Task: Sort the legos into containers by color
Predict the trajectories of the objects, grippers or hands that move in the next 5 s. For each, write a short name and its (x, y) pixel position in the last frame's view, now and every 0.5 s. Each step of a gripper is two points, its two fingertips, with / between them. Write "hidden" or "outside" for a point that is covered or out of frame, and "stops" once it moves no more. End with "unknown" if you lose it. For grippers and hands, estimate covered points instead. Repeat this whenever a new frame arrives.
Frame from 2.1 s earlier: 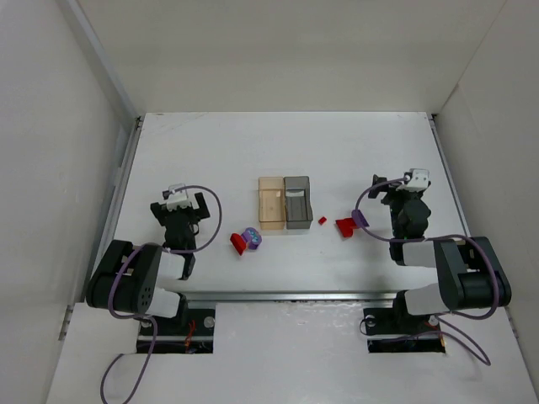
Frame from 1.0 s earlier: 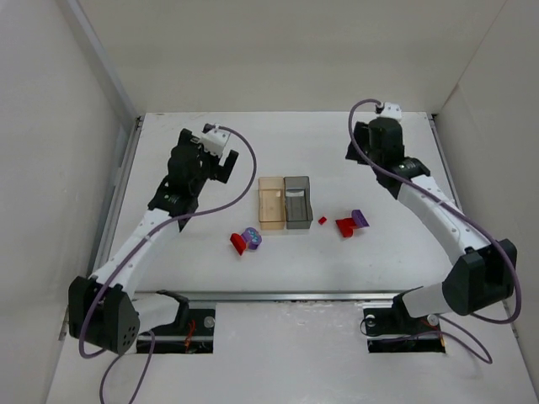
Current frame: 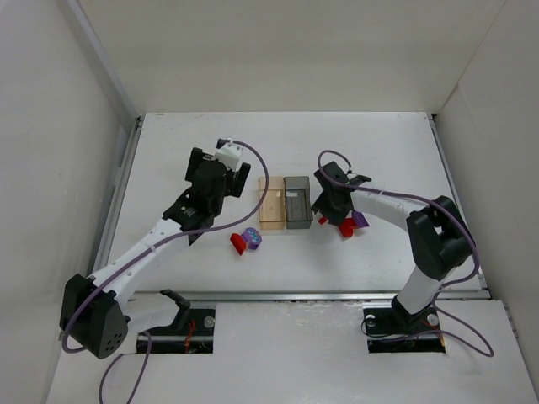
tiny red lego: (322, 221) (322, 221) hidden hidden hidden hidden (302, 204) stops
purple curved lego: (360, 219) (360, 219) (360, 219) (360, 219) (360, 219) (360, 219) (360, 219) (360, 219) (359, 219) (355, 215) (344, 189)
red rounded lego: (344, 228) (344, 228) (344, 228) (344, 228) (344, 228) (344, 228) (344, 228) (344, 228) (344, 227) (338, 219) (325, 194)
red square lego: (351, 223) (351, 223) (351, 223) (351, 223) (351, 223) (351, 223) (351, 223) (351, 223) (351, 223) (347, 217) (334, 193)
robot's left gripper: (202, 163)/(234, 173) (200, 164)/(233, 174) (199, 164)/(232, 173) (194, 173)/(227, 178) (193, 176)/(226, 180) (192, 177)/(226, 181) (192, 176)/(225, 181) (193, 175)/(227, 180) (194, 175)/(228, 180) (198, 175)/(227, 180) (260, 167)/(280, 196)
robot's right gripper: (317, 213)/(329, 221) (321, 219)/(326, 222) (325, 196)/(327, 197) (273, 188)/(275, 187) (273, 194)/(275, 193) (294, 194)/(297, 194) (293, 196)/(314, 195) (355, 190)/(381, 200) (352, 219)/(371, 226) (352, 216)/(360, 218) (343, 189)/(351, 191)

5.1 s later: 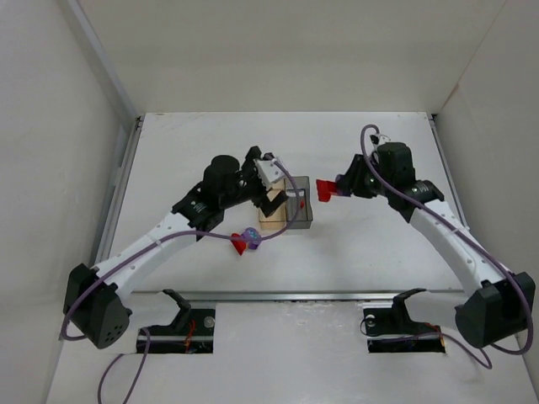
purple curved lego: (342, 185) (314, 197) (315, 192) (326, 196) (341, 209) (327, 203) (275, 195) (268, 210) stops
red rounded lego: (323, 190) (297, 202) stops
red square lego: (332, 189) hidden (296, 210) stops
robot's left gripper: (271, 166)/(289, 196) (308, 178)/(315, 209) (297, 178)/(306, 206) (282, 176)/(297, 201) (268, 173)/(288, 196) (246, 170)/(269, 185) (222, 171)/(255, 181) (221, 172)/(254, 181) (215, 171)/(248, 178) (213, 168)/(246, 176) (210, 167)/(242, 175)
robot's right gripper: (336, 185)/(345, 186) (307, 192)/(316, 193) (307, 190)/(316, 192) (331, 183)/(339, 186) (338, 206)/(347, 208) (318, 196)/(327, 197) (272, 198)/(281, 198) (267, 195)/(284, 191) (299, 200)/(309, 187) (296, 203)/(301, 187) (293, 199)/(295, 191)

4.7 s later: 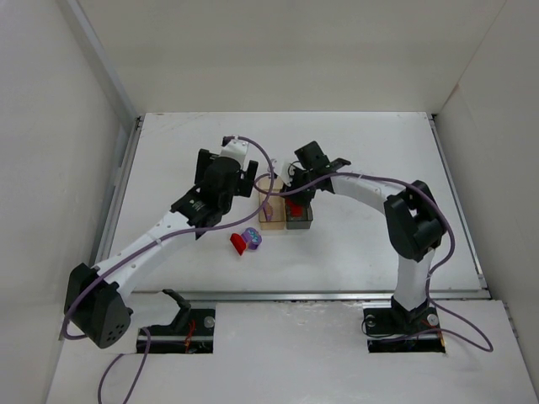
red rounded lego: (295, 200) (295, 199) (295, 199) (295, 199) (295, 181) (310, 164) (317, 172) (318, 179) (316, 181) (327, 175) (317, 188)
red square lego: (296, 210) (294, 207) (293, 208) (292, 208) (293, 191) (301, 172) hidden hidden hidden hidden hidden
robot's left gripper: (211, 168)/(244, 176) (210, 166)/(243, 174) (210, 165)/(242, 174) (212, 164)/(244, 173) (218, 164)/(249, 175) (254, 159)/(280, 181) (281, 157)/(300, 184) (297, 168)/(307, 190) (303, 179)/(306, 190) (292, 187)/(296, 197) (268, 200)/(273, 208)
robot's right gripper: (294, 204)/(298, 189) (293, 198)/(294, 191) (292, 203)/(294, 191) (292, 200)/(294, 192) (294, 185)/(297, 177) (305, 161)/(313, 157) (317, 169)/(326, 168) (314, 178)/(322, 178) (311, 181)/(319, 181) (317, 178)/(325, 179) (312, 184)/(320, 185)

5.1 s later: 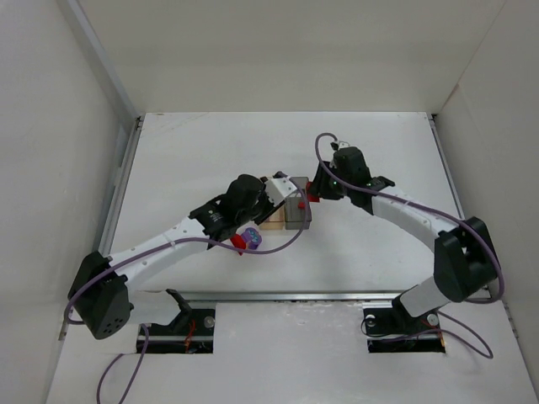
red rounded lego: (312, 192) (303, 192) (291, 205) (291, 205) (291, 205) (291, 205) hidden hidden (291, 202) stops
robot's left gripper: (265, 197)/(271, 205) (263, 195)/(269, 202) (264, 193)/(270, 200) (278, 191)/(284, 198) (282, 193)/(288, 200) (284, 194)/(290, 201) (287, 198)/(292, 206) (295, 185)/(309, 204) (292, 174)/(309, 193) (248, 179)/(275, 201) (218, 198)/(248, 213)
robot's right gripper: (308, 190)/(316, 191) (297, 190)/(307, 191) (294, 184)/(307, 185) (341, 178)/(361, 183) (349, 186)/(371, 192) (349, 186)/(371, 192) (348, 188)/(370, 193) (349, 188)/(371, 193) (348, 187)/(372, 193) (335, 183)/(363, 187) (321, 183)/(349, 184)

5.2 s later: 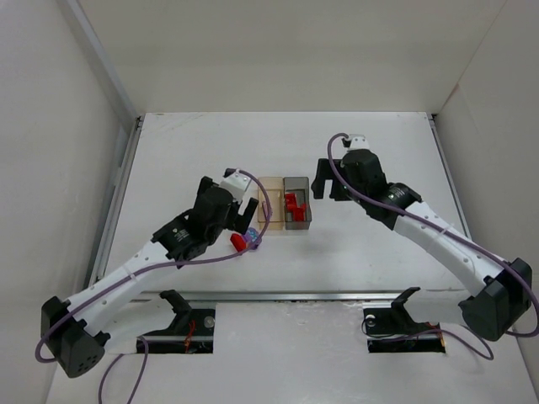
purple round lego with flower print: (253, 237) (253, 237) (253, 237) hidden hidden hidden (257, 201) (260, 199) (260, 191) (267, 198) (271, 201)
robot's left gripper: (215, 197)/(246, 212) (233, 209)/(251, 236) (237, 225)/(249, 252) (242, 230)/(251, 247) (244, 235)/(248, 243) (237, 206)/(242, 216) (247, 199)/(252, 210) (248, 197)/(252, 208) (241, 196)/(247, 206) (238, 196)/(247, 202) (231, 170)/(242, 173)
robot's right gripper: (313, 185)/(341, 185) (305, 190)/(332, 187) (304, 195)/(330, 191) (304, 196)/(330, 192) (304, 196)/(330, 192) (280, 195)/(298, 185) (257, 200)/(267, 187) (253, 201)/(257, 196) (255, 188)/(263, 184) (260, 192)/(274, 189) (267, 169)/(286, 163)

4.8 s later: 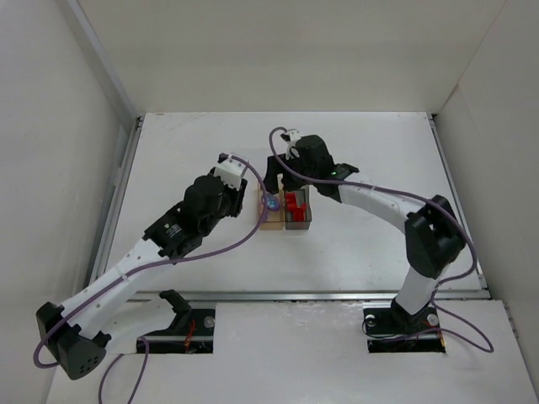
red sloped lego: hidden hidden hidden hidden hidden hidden (267, 169) (289, 191) (309, 199) hidden (299, 194)
robot's left gripper: (232, 186)/(242, 191) (235, 152)/(246, 153) (236, 152)/(247, 152) (240, 153)/(251, 152) (246, 152)/(256, 149) (249, 152)/(259, 148) (253, 156)/(262, 153) (252, 166)/(261, 165) (266, 196)/(275, 198) (255, 196)/(283, 201) (224, 180)/(256, 181)
robot's right gripper: (261, 186)/(280, 181) (263, 167)/(275, 166) (250, 168)/(259, 169) (243, 171)/(252, 172) (248, 163)/(258, 165) (251, 157)/(258, 159) (257, 165)/(263, 166) (290, 186)/(297, 187) (308, 196)/(316, 198) (301, 193)/(310, 193) (288, 186)/(304, 187)

